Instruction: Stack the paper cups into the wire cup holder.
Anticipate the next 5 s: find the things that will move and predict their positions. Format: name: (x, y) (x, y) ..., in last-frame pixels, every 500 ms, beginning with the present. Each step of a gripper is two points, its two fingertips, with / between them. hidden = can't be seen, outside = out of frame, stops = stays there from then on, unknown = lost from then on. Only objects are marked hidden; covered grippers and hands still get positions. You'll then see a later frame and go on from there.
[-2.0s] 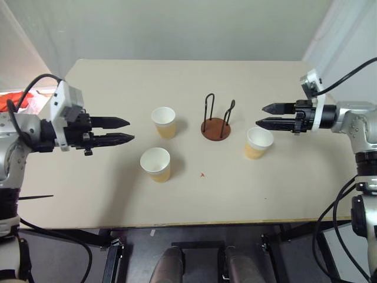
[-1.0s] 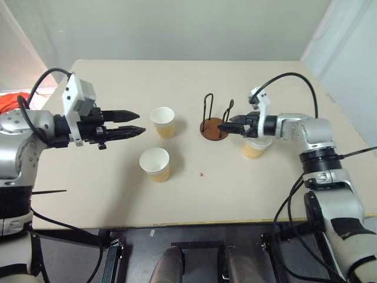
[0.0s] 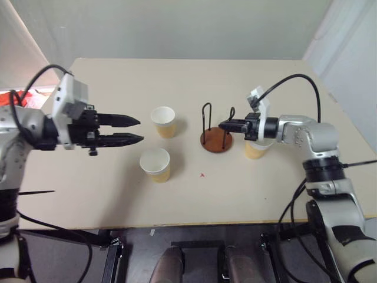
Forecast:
wire cup holder with wooden base: (217, 130) (201, 165) (201, 166) stops
yellow and white paper cup: (258, 143) (256, 141) (256, 141) (256, 141) (256, 142) (235, 138) (206, 135) (203, 149) (201, 161) (201, 161) (205, 162)
yellow and white paper cup: (156, 165) (156, 165) (156, 165) (156, 165) (156, 165) (156, 165) (156, 165) (156, 165) (156, 165) (156, 163) (174, 153)
left gripper: (141, 123)/(144, 138) (154, 152)/(152, 171) (153, 150)/(151, 169) (160, 137)/(160, 156) (159, 138)/(159, 156) (156, 139)/(156, 157) (154, 144)/(153, 161) (154, 152)/(151, 169) (155, 163)/(148, 180) (154, 168)/(153, 176) (169, 157)/(170, 165)
right gripper: (220, 123)/(218, 126) (208, 160)/(206, 165) (212, 163)/(212, 178) (260, 126)/(261, 153) (256, 141)/(256, 157) (239, 140)/(238, 147) (213, 129)/(213, 142) (208, 119)/(211, 144) (205, 116)/(210, 149) (210, 119)/(213, 153) (244, 125)/(241, 159)

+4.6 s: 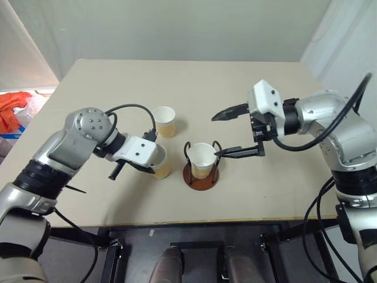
wire cup holder with wooden base: (201, 166) (205, 167) (209, 167) (212, 167) (212, 167) (213, 167) (218, 167) stops
yellow and white paper cup: (201, 161) (206, 162) (211, 163) (214, 163) (214, 163) (213, 163) (217, 165) stops
yellow and white paper cup: (156, 162) (178, 151) (200, 140) (210, 140) (213, 148) (213, 158) (218, 161) stops
yellow and white paper cup: (164, 123) (168, 123) (171, 123) (175, 122) hidden (177, 121) (183, 121) (180, 121) (191, 109) (208, 117) (219, 138)
left gripper: (154, 167)/(155, 173) (173, 155)/(174, 163) (192, 142)/(193, 153) (201, 142)/(202, 153) (207, 139)/(205, 150) (203, 110)/(197, 123) (177, 114)/(176, 124) (178, 120)/(178, 127) (187, 109)/(189, 115) (200, 117)/(201, 124) (208, 139)/(208, 147)
right gripper: (211, 120)/(214, 154) (252, 126)/(247, 160) (292, 132)/(280, 166) (307, 140)/(291, 173) (302, 140)/(287, 175) (290, 135)/(279, 171) (276, 135)/(266, 169) (280, 136)/(267, 169) (294, 139)/(280, 169) (306, 145)/(292, 175) (313, 151)/(297, 180)

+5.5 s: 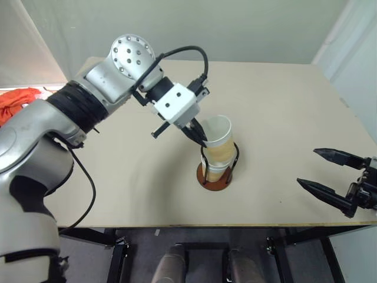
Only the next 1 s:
wire cup holder with wooden base: (217, 167) (217, 167) (206, 168)
yellow and white paper cup: (216, 165) (216, 165) (207, 165)
yellow and white paper cup: (217, 160) (217, 160) (207, 162)
yellow and white paper cup: (218, 139) (217, 146) (207, 157)
left gripper: (207, 140)/(207, 147) (208, 144)/(196, 155) (190, 122)/(177, 149)
right gripper: (313, 150)/(296, 179) (310, 152)/(294, 179) (287, 137)/(276, 165)

